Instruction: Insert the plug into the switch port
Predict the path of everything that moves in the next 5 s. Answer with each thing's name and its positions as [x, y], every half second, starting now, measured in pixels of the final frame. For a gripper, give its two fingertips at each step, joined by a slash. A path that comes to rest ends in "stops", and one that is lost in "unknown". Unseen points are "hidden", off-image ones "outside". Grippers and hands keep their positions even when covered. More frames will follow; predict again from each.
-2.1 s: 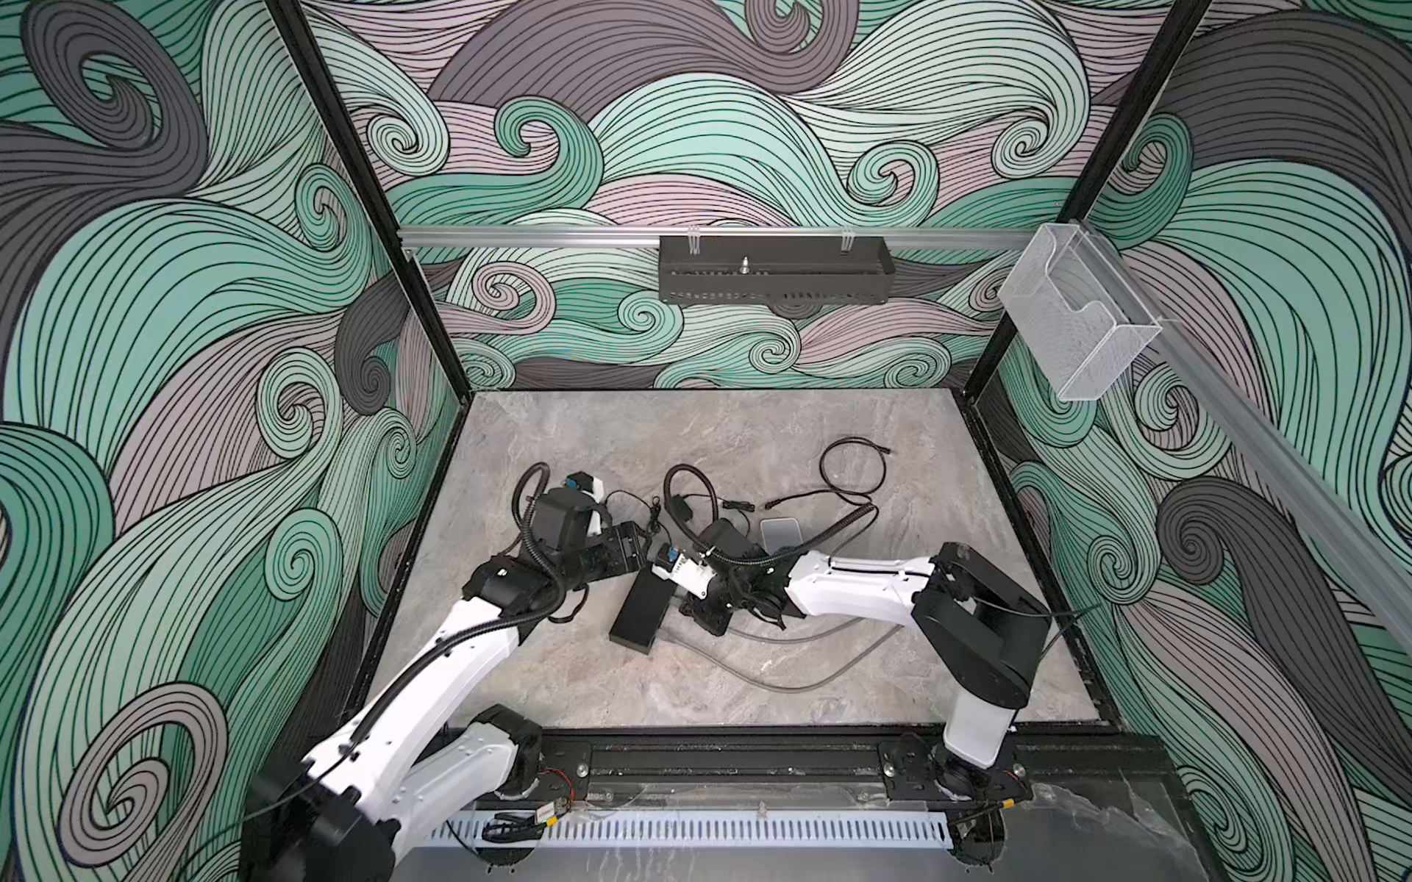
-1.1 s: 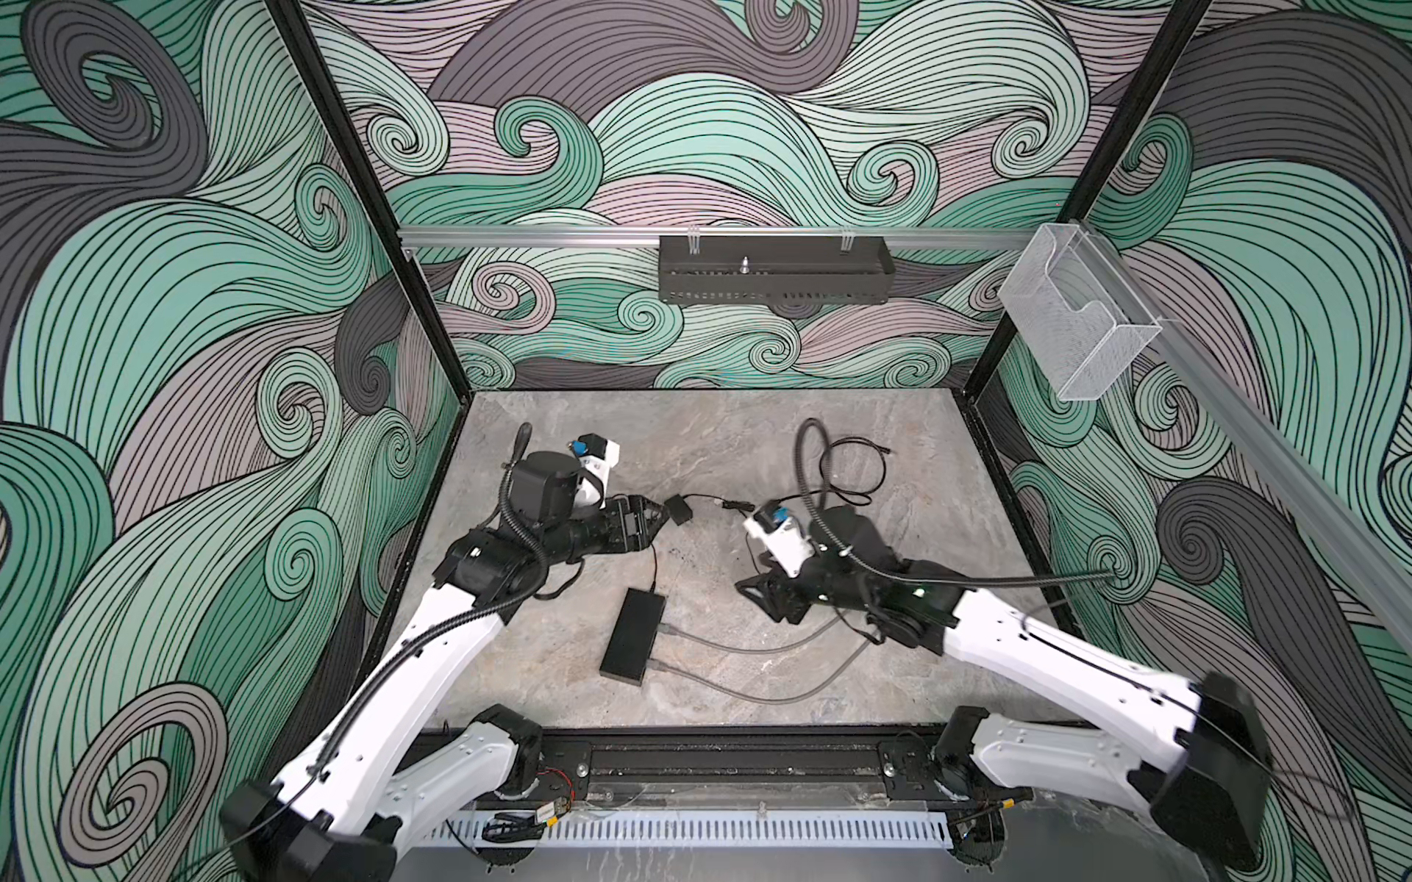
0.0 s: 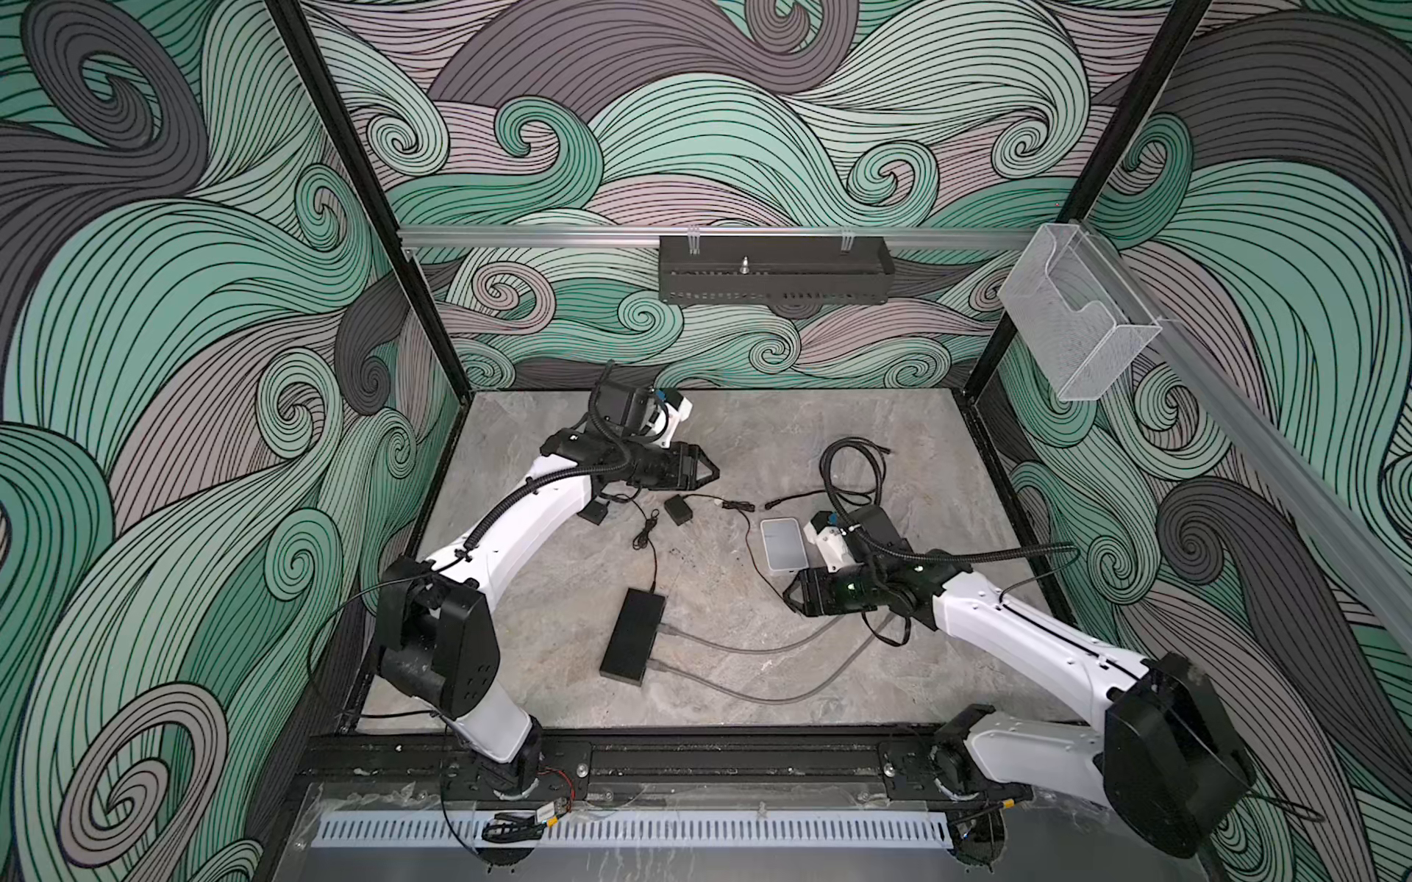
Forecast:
robot's left gripper: [693, 474]/[717, 473] [685, 491]/[711, 490] [692, 495]/[716, 494] [694, 490]/[717, 488] [694, 484]/[716, 479] [689, 486]/[711, 481] [678, 494]/[702, 484] [688, 521]/[708, 509] [688, 528]/[709, 517] [683, 525]/[705, 516] [671, 514]/[693, 504]
robot's right gripper: [785, 597]/[813, 595] [781, 582]/[806, 575] [784, 603]/[807, 594] [793, 620]/[806, 614] [793, 620]/[794, 620] [778, 599]/[779, 598] [741, 589]/[742, 589] [753, 594]/[754, 594] [761, 582]/[762, 581] [778, 568]/[779, 568] [784, 580]/[785, 579]

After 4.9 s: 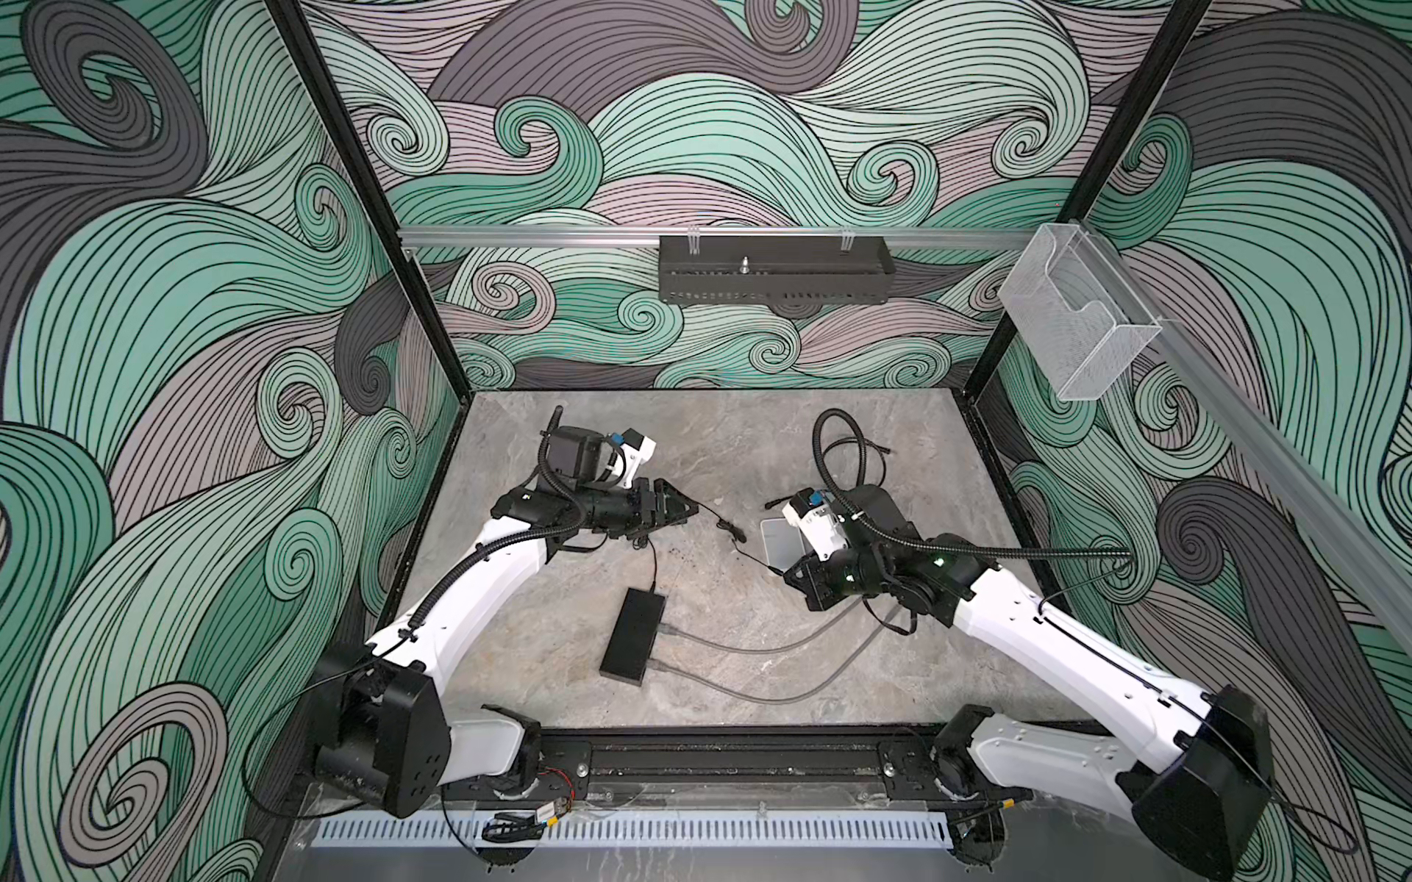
black power adapter cable with plug: [726, 529] [721, 531] [714, 533] [709, 539] [702, 544] [697, 547] [697, 547] [693, 548] [689, 554] stops
robot's left gripper: [674, 516]/[695, 507] [679, 520]/[698, 507] [692, 522]/[711, 526] [700, 571]/[704, 595] [718, 567]/[718, 599] [729, 592]/[726, 607] [731, 585]/[729, 602] [730, 591]/[729, 593] [711, 567]/[712, 569] stops
robot's right gripper: [786, 578]/[787, 577] [770, 581]/[771, 580] [755, 575]/[756, 575] [751, 592]/[751, 591] [739, 600]/[740, 600] [754, 591]/[754, 591] [752, 597]/[753, 596] [750, 595]/[756, 590] [785, 542]/[823, 546] [768, 546]/[807, 559] [777, 531]/[819, 546]

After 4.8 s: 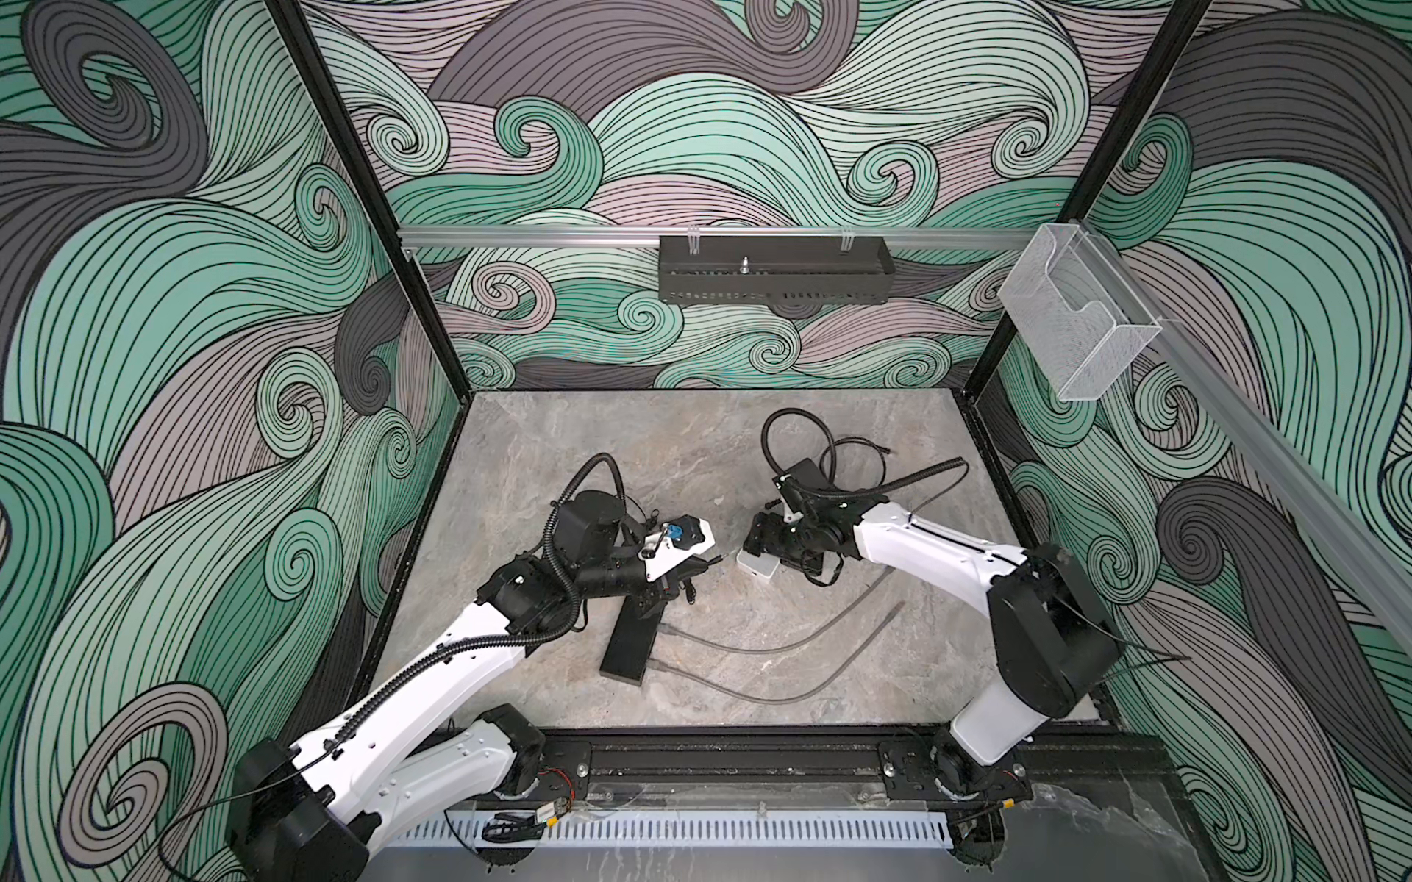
small white network switch: [763, 556] [766, 549] [772, 556] [797, 572] [817, 579] stops
black power adapter cable with plug: [686, 562] [682, 564] [682, 564] [683, 565] [683, 564] [694, 558] [703, 560] [707, 570] stops
robot's left gripper: [704, 564]/[704, 566] [701, 568]/[701, 570] [700, 569]/[701, 571] [702, 571]/[702, 573] [703, 573]/[704, 575] [729, 503]/[729, 505] [740, 578]/[740, 579] [762, 608]/[763, 610] stops
robot's right gripper: [748, 545]/[788, 559] [767, 519]/[813, 537] [757, 531]/[797, 550] [803, 551]/[833, 577] [822, 556]/[845, 595] [830, 573]/[863, 614] [841, 543]/[882, 560] [831, 530]/[866, 547] [818, 529]/[847, 545] [814, 529]/[843, 545] [818, 541]/[848, 557]

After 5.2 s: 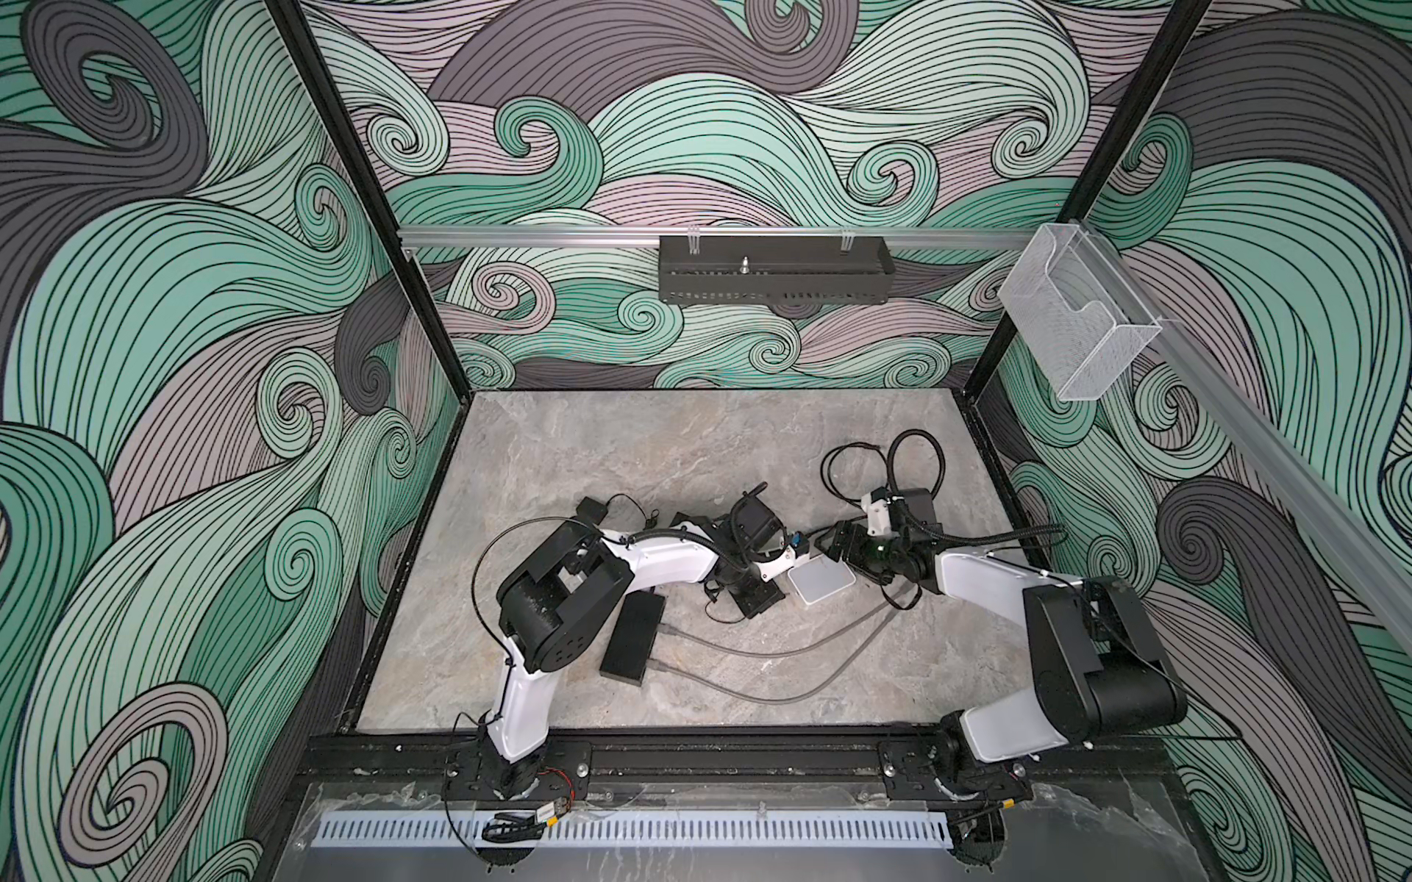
robot's right gripper: [816, 543]/[846, 559] [806, 546]/[835, 561] [804, 544]/[833, 560] [804, 544]/[832, 560] [802, 544]/[830, 560] [801, 544]/[829, 561] [802, 545]/[830, 563] [801, 553]/[829, 570] [795, 556]/[825, 572] stops

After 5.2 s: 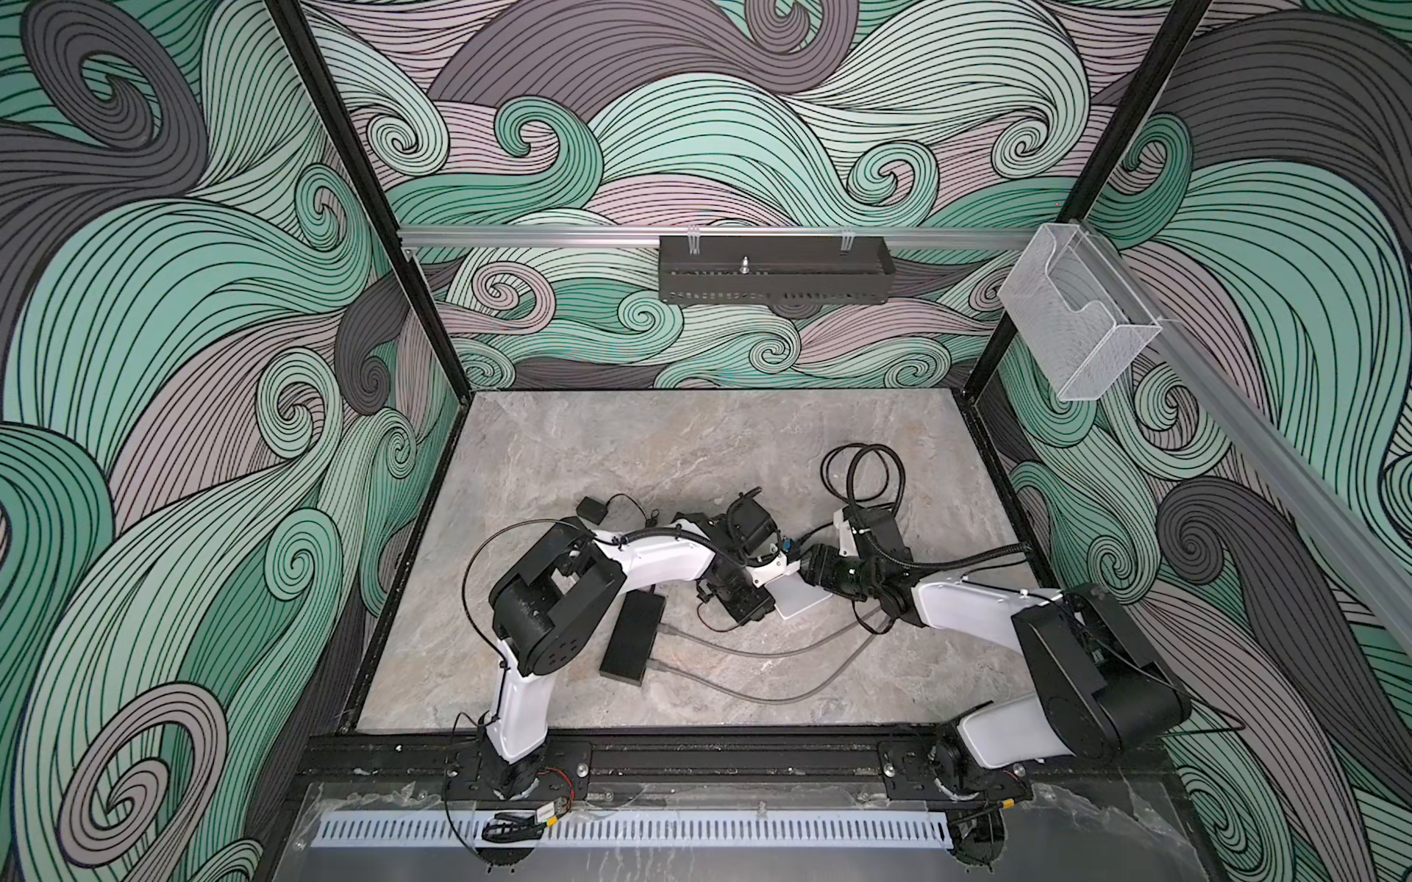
robot's left gripper: [761, 616]/[762, 617] [760, 617]/[761, 618] [754, 619]/[755, 620] [749, 584]/[760, 596] [738, 501]/[747, 510] [728, 594]/[730, 609] [747, 580]/[749, 596] [741, 593]/[743, 611] [741, 612]/[741, 613] stops
robot's right gripper: [792, 564]/[818, 574] [792, 564]/[816, 574] [786, 568]/[811, 577] [788, 579]/[815, 589] [805, 602]/[837, 608] [797, 601]/[824, 608] [796, 583]/[823, 590] [795, 583]/[822, 590] [794, 587]/[818, 594] stops

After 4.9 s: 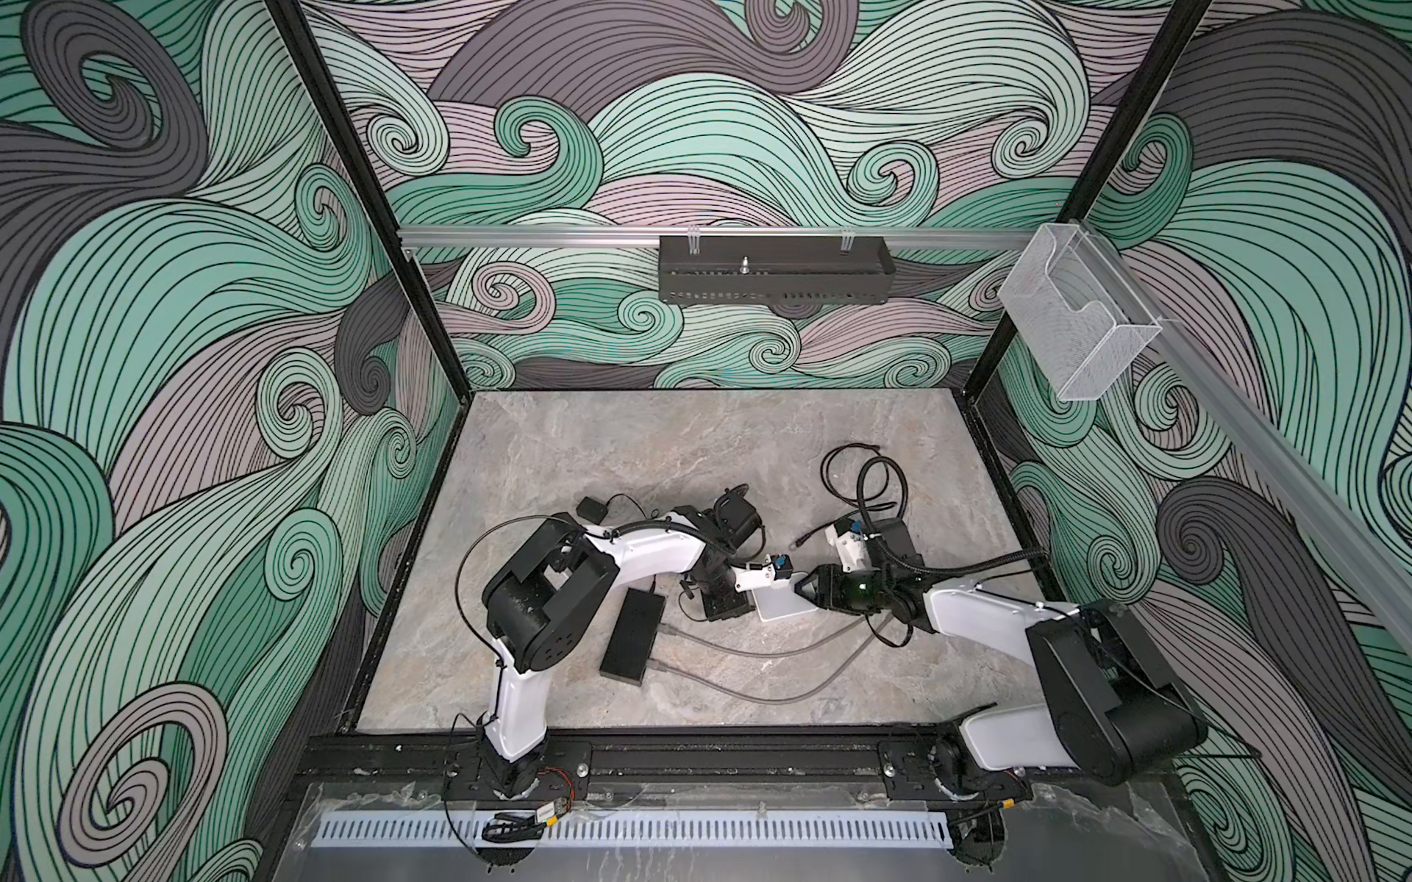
robot's left gripper: [739, 614]/[740, 615] [741, 611]/[741, 613] [742, 612]/[743, 613] [754, 590]/[758, 607] [750, 542]/[756, 560] [696, 483]/[714, 495] [680, 476]/[700, 489] [687, 475]/[706, 490] stops
robot's right gripper: [794, 590]/[811, 594] [793, 590]/[811, 594] [794, 590]/[813, 594] [801, 592]/[821, 596] [805, 596]/[827, 600] [789, 627]/[810, 629] [775, 618]/[815, 599] [776, 626]/[779, 569] [801, 638]/[800, 584] [792, 629]/[794, 585] [784, 616]/[789, 579]

